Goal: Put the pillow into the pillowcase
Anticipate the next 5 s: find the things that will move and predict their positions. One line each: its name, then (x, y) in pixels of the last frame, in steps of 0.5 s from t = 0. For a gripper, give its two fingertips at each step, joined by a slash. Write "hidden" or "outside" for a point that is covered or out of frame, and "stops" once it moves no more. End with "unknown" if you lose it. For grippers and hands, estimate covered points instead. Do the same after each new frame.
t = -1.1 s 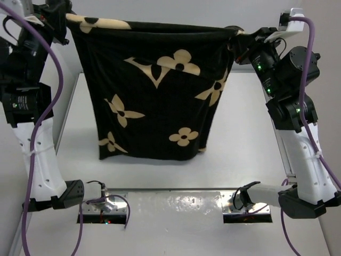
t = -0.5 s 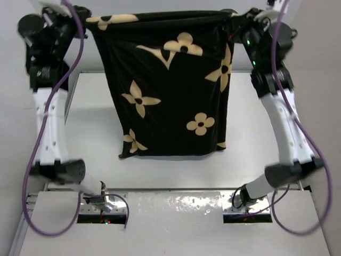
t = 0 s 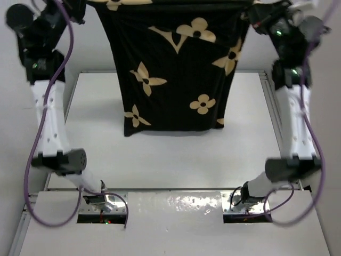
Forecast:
black flower-patterned pillowcase with pillow: (173, 63) (172, 109) (176, 157) (178, 170) (178, 155) (181, 128) (181, 121) (181, 121) (179, 113) (174, 110) (172, 110)
left gripper: (88, 0)/(88, 5) (98, 65)/(95, 74) (78, 92)/(103, 122) (93, 102)/(110, 118) (123, 98)/(129, 108) (136, 84)/(134, 90) (130, 82)/(128, 89) (132, 87)/(130, 92) (118, 109)/(116, 115) (100, 110)/(97, 127) (96, 102)/(94, 121)
right gripper: (246, 10)/(245, 18) (235, 106)/(235, 112) (227, 128)/(235, 141) (224, 126)/(233, 137) (212, 99)/(216, 114) (200, 77)/(211, 86) (216, 109)/(225, 117) (224, 135)/(227, 141) (229, 100)/(233, 106) (233, 119)/(244, 133) (231, 144)/(245, 160)

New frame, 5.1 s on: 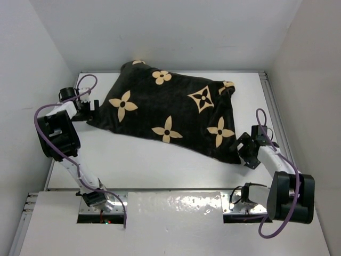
black flower-patterned pillowcase with pillow: (172, 110) (172, 110) (163, 105) (149, 107) (153, 137) (163, 131) (159, 125) (159, 122) stops
left gripper: (96, 100)/(94, 119) (95, 117)/(93, 122) (75, 106)/(73, 112) (24, 64)/(23, 73) (27, 59)/(26, 69) (74, 85)/(72, 91) (82, 76)/(80, 81) (81, 65)/(86, 78) (73, 72)/(80, 90) (71, 89)/(76, 111) (75, 97)/(79, 122)
right gripper: (230, 149)/(245, 165) (232, 154)/(235, 158) (244, 116)/(247, 122) (279, 80)/(280, 88) (291, 83)/(291, 93) (255, 85)/(257, 91) (233, 73)/(237, 78) (232, 70)/(242, 79) (230, 96)/(243, 105) (233, 124)/(246, 132) (238, 132)/(251, 140)

